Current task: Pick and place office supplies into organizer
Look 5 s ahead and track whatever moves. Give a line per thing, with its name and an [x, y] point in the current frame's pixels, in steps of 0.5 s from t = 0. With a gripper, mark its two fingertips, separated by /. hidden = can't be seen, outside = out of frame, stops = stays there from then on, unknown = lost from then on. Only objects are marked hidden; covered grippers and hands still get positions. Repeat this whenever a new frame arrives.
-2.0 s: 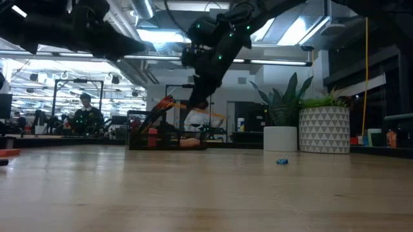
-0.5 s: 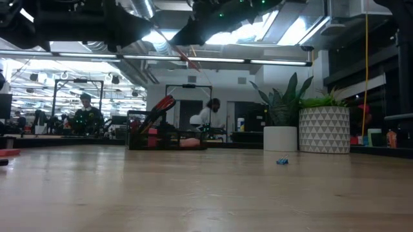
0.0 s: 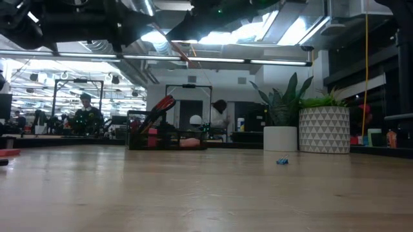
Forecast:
orange pencil: [174, 46] [174, 46] [173, 46] [171, 42] [169, 38] [163, 44] [156, 58] [145, 69] [142, 79] [142, 99] [142, 107]
robot's left gripper: [153, 28]/[154, 20] [159, 29]/[161, 22] [159, 23]/[160, 23] [160, 22]/[160, 21] [153, 13]/[153, 12] [148, 20]/[148, 19] [149, 34]/[149, 34] [143, 49]/[144, 49] [144, 54]/[144, 54] [148, 77]/[149, 77] [150, 88]/[151, 88]
robot's right gripper: [167, 35]/[167, 36] [167, 35]/[167, 36] [166, 34]/[166, 35] [165, 34]/[166, 35] [175, 23]/[177, 27] [180, 31]/[180, 31] [190, 43]/[190, 43] [210, 33]/[210, 34] [211, 38]/[211, 38] [212, 42]/[211, 42] [212, 43]/[212, 43]

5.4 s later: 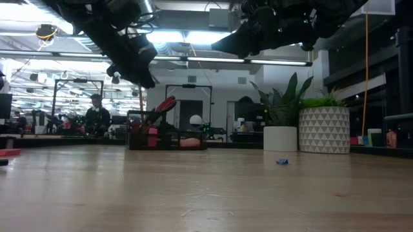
robot's left gripper: [149, 87]/[153, 87] [157, 61]/[162, 60] [138, 56]/[140, 55] [120, 74]/[121, 70] [44, 81]/[49, 78] [15, 89]/[26, 90] outside/[1, 106] outside outside/[8, 131] outside/[10, 131] outside/[16, 131]

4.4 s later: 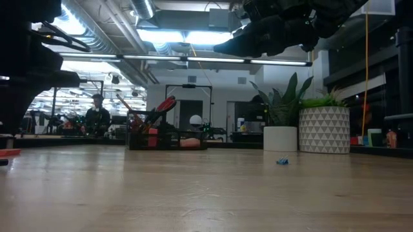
red utility knife: [8, 152] [8, 152] [8, 152] [8, 152] [8, 152] [8, 152] [8, 152] [8, 152] [8, 152] [8, 152] [33, 141]
robot's left gripper: outside/[8, 131] outside/[15, 130] outside/[22, 132] outside/[27, 133] outside/[1, 146] outside/[10, 146] outside/[14, 160] outside/[12, 160] outside/[12, 158] outside/[5, 158] [22, 147]/[32, 146]

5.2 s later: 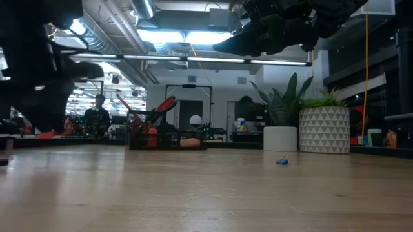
red utility knife: [49, 134] [85, 119] [121, 104] [134, 110] [139, 120] [138, 123] [138, 126] stops
robot's left gripper: [47, 136]/[56, 134] [94, 111]/[101, 109] [119, 102]/[124, 101] [142, 103]/[145, 103] [144, 118]/[147, 119] [144, 133]/[147, 134] [143, 131]/[150, 134] [156, 104]/[162, 106] [158, 76]/[162, 73] [124, 83]/[127, 78] [33, 77]/[34, 73]

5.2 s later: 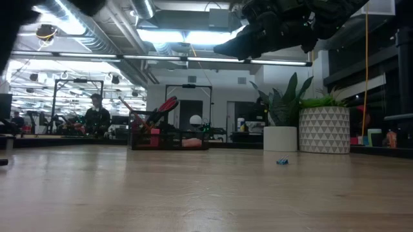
black pen: [2, 162] [2, 162] [2, 162] [2, 163] [1, 163] [4, 165] [21, 107] [80, 50] [118, 23] [125, 40] [135, 55]
robot's left gripper: outside outside outside outside outside outside outside [104, 31]/[105, 30] [120, 22]/[122, 22] [124, 50]/[126, 49] [136, 53]/[137, 54]
robot's right gripper: [215, 49]/[214, 49] [215, 51]/[215, 51] [215, 41]/[215, 41] [224, 30]/[223, 31] [235, 19]/[234, 19] [236, 18]/[235, 18] [237, 19]/[236, 20] [237, 19]/[236, 19] [237, 18]/[236, 19] [234, 13]/[233, 14] [224, 15]/[223, 15]

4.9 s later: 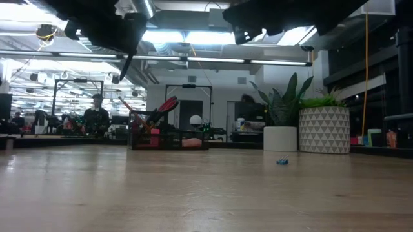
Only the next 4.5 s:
black pen: [131, 54] [152, 53] [163, 57] [157, 70] [150, 86] [148, 102] [146, 119] [147, 124] stops
robot's left gripper: [132, 52]/[134, 52] [155, 55]/[156, 55] [171, 58]/[173, 58] [157, 74]/[158, 74] [150, 86]/[151, 86] [152, 103]/[153, 104] [150, 107]/[152, 107] [149, 107]/[154, 107] [151, 78]/[156, 77] [167, 52]/[168, 50]
robot's right gripper: [226, 13]/[225, 14] [216, 17]/[215, 18] [215, 31]/[215, 31] [218, 38]/[217, 39] [218, 41]/[218, 41] [219, 42]/[218, 42] [220, 44]/[219, 44] [220, 44]/[220, 45] [220, 45]/[220, 45] [222, 47]/[221, 48]

